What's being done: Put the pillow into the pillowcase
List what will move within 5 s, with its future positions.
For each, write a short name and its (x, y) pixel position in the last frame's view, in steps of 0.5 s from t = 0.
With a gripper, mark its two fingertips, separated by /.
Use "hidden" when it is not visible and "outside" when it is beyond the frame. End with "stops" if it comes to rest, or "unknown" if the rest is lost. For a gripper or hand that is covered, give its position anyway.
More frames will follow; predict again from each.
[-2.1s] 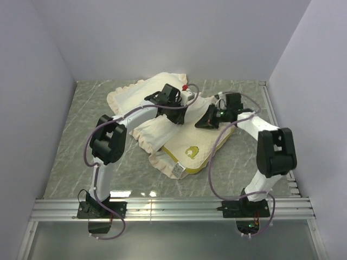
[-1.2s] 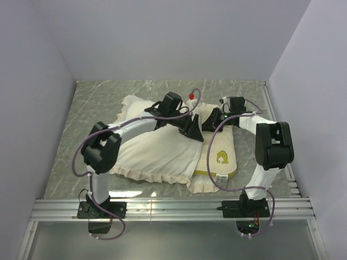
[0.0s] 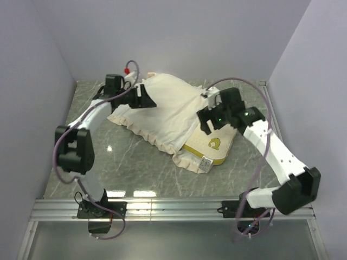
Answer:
cream pillow with yellow edge: (189, 122) (189, 122) (188, 121) (187, 119) (187, 117) (184, 118) (183, 118) (183, 118) (181, 121) (174, 129) (169, 135)
white ruffled pillowcase: (165, 116) (165, 116) (165, 116) (164, 115) (164, 114) (162, 114) (160, 114) (163, 114) (162, 117) (153, 124) (145, 129)
robot's left gripper: (149, 106)/(157, 106) (139, 140)/(147, 133) (139, 142)/(144, 135) (163, 140)/(163, 139) (179, 147)/(180, 147) (138, 143)/(142, 139) (138, 137)/(142, 131) (148, 130)/(148, 130) (171, 147)/(171, 147) (152, 141)/(156, 144) (137, 128)/(144, 133)
robot's right gripper: (203, 127)/(217, 118) (191, 153)/(200, 140) (189, 139)/(189, 139) (184, 133)/(184, 133) (176, 131)/(176, 131) (175, 137)/(175, 137) (173, 134)/(173, 134) (172, 134)/(172, 134) (170, 140)/(170, 140) (162, 155)/(163, 155) (172, 147)/(179, 144)

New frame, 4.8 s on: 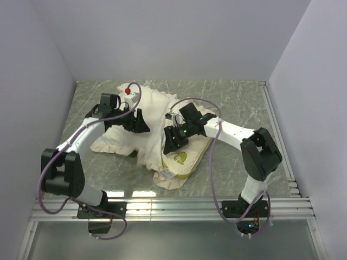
cream pillow with yellow edge: (168, 134) (170, 135) (151, 142) (133, 149) (133, 149) (133, 149) (132, 150) (131, 150) (130, 150) (130, 150) (129, 145)
white ruffled pillowcase: (146, 129) (146, 129) (136, 131) (125, 132) (125, 132) (125, 132) (127, 132) (131, 135) (132, 136) (133, 136) (135, 132)
robot's left gripper: (143, 127)/(150, 130) (139, 127)/(146, 137) (163, 121)/(171, 131) (144, 125)/(152, 130) (139, 94)/(148, 99) (156, 98)/(163, 105) (137, 116)/(145, 120) (144, 131)/(147, 132) (142, 129)/(148, 133) (145, 136)/(147, 137) (145, 134)/(145, 134)
robot's right gripper: (164, 153)/(171, 150) (201, 118)/(209, 118) (185, 147)/(187, 148) (187, 113)/(195, 114) (170, 122)/(178, 125) (174, 130)/(178, 131) (170, 118)/(174, 118) (164, 135)/(167, 135) (175, 118)/(181, 122) (172, 124)/(172, 124) (165, 149)/(165, 149)

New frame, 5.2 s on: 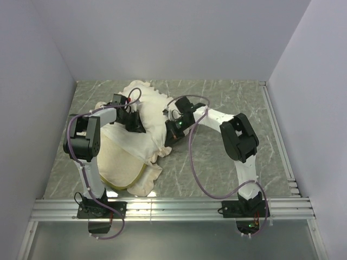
cream pillow with yellow edge: (128, 143) (145, 131) (143, 133) (146, 128) (150, 125) (154, 123) (157, 122) (161, 123) (166, 118) (166, 119) (167, 121)
white ruffled pillowcase: (135, 129) (150, 119) (152, 120) (152, 117) (156, 114) (160, 113) (165, 112) (168, 113) (170, 112) (172, 113) (174, 114)
robot's left gripper: (146, 133)/(146, 133) (157, 118)/(160, 117) (135, 124)/(141, 131) (156, 143)/(156, 143) (165, 133)/(165, 133) (165, 131)/(165, 131) (157, 127)/(161, 127) (160, 146)/(161, 165) (169, 134)/(170, 134) (173, 128)/(173, 128) (161, 129)/(168, 137)
robot's right gripper: (166, 146)/(166, 146) (187, 121)/(187, 121) (187, 127)/(187, 127) (177, 135)/(177, 135) (201, 128)/(210, 129) (191, 137)/(191, 137) (190, 146)/(190, 146) (191, 151)/(191, 151) (190, 156)/(190, 156) (187, 150)/(187, 150) (195, 138)/(203, 134)

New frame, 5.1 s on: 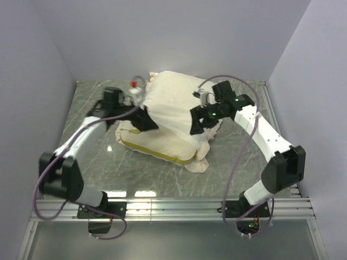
cream pillow with yellow edge: (168, 121) (170, 121) (172, 120) (171, 114) (173, 113) (172, 117) (169, 121) (170, 123) (170, 124) (171, 127) (178, 130)
white ruffled pillowcase: (175, 114) (175, 114) (176, 114) (175, 119) (176, 119) (165, 125) (164, 127) (165, 127) (166, 127) (171, 128) (179, 133)
robot's left gripper: (152, 121)/(159, 128) (98, 121)/(109, 114) (99, 136)/(107, 126) (126, 146)/(135, 137) (137, 132)/(137, 132) (103, 131)/(103, 131) (106, 144)/(109, 145) (103, 138)/(112, 137) (100, 141)/(111, 137) (125, 139)/(126, 138) (159, 123)/(159, 123)
robot's right gripper: (190, 133)/(200, 128) (150, 154)/(157, 137) (156, 142)/(156, 142) (152, 122)/(152, 122) (155, 118)/(156, 118) (154, 132)/(154, 132) (155, 144)/(155, 143) (147, 144)/(156, 132) (144, 153)/(148, 142) (149, 155)/(149, 155) (152, 148)/(152, 148)

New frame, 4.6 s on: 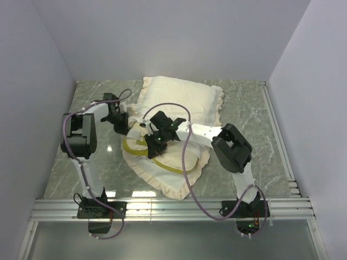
cream pillow with yellow edge: (171, 129) (181, 131) (190, 133) (195, 134) (195, 134) (195, 134) (193, 135) (194, 134) stops
white ruffled pillowcase: (173, 129) (181, 134) (188, 139) (192, 142) (190, 141) (189, 140) (189, 140) (190, 139) stops
robot's left gripper: (132, 136)/(133, 136) (158, 124)/(158, 124) (115, 121)/(121, 119) (141, 127)/(152, 125) (146, 126)/(158, 123) (132, 122)/(132, 122) (136, 112)/(136, 112) (143, 125)/(143, 125) (153, 120)/(153, 120) (151, 129)/(153, 129) (137, 108)/(145, 108)
robot's right gripper: (150, 158)/(150, 158) (154, 146)/(155, 146) (160, 135)/(161, 135) (155, 126)/(155, 126) (156, 121)/(156, 121) (162, 127)/(163, 127) (154, 141)/(154, 141) (156, 136)/(156, 136) (154, 145)/(154, 144) (154, 134)/(158, 134) (159, 132)/(168, 130)

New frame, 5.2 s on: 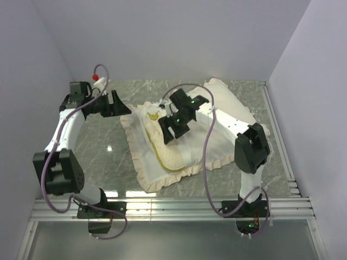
cream pillow with yellow edge: (195, 133) (195, 133) (195, 128) (194, 123) (195, 122) (196, 122) (198, 123) (198, 124) (198, 125) (198, 126) (197, 128)
white ruffled pillowcase: (191, 136) (191, 136) (191, 133) (192, 127) (192, 126) (193, 125) (194, 123) (193, 124) (191, 125) (190, 126) (191, 130)
robot's left gripper: (122, 113)/(132, 112) (118, 123)/(128, 120) (119, 139)/(129, 134) (139, 144)/(149, 140) (147, 141)/(158, 136) (145, 142)/(145, 142) (157, 130)/(157, 130) (157, 125)/(157, 125) (146, 132)/(146, 132) (147, 130)/(147, 130) (160, 139)/(160, 139)
robot's right gripper: (165, 144)/(175, 138) (163, 165)/(173, 151) (166, 150)/(166, 150) (158, 136)/(158, 136) (157, 134)/(158, 134) (157, 134)/(158, 135) (151, 137)/(152, 137) (149, 133)/(161, 132) (156, 128)/(165, 130) (159, 128)/(159, 128) (156, 148)/(156, 148)

